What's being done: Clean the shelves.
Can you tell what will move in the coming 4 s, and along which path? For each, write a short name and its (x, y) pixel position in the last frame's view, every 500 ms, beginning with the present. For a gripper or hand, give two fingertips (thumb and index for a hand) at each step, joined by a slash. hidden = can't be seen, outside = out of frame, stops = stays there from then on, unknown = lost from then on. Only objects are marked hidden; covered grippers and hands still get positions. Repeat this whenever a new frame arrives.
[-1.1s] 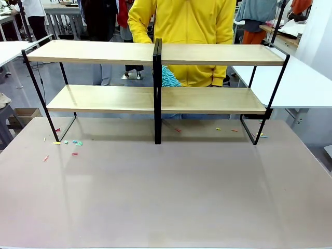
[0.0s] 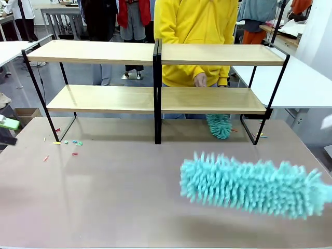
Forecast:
turquoise microfiber duster: (257, 187) (256, 180) (254, 186) (252, 194) stops
turquoise microfiber duster: (215, 114) (232, 111) (234, 106) (218, 98) (178, 101) hidden hidden hidden hidden
small red scrap: (234, 130) hidden hidden (258, 135) stops
hand on the left: (205, 86)/(201, 89) (218, 83)/(215, 88) (217, 79)/(215, 85) (198, 75)/(197, 82) (161, 87)/(159, 94) (145, 109)/(143, 114) (144, 114)/(142, 118) stops
hand on the right: (218, 97)/(220, 103) outside outside outside outside (211, 111)/(213, 116) stops
robot's left gripper: (21, 130)/(20, 145) (39, 142)/(36, 160) (31, 137)/(29, 155) stops
robot's right gripper: outside (319, 196)/(320, 197) (315, 180)/(318, 185) (320, 127)/(317, 122) outside (326, 133)/outside stops

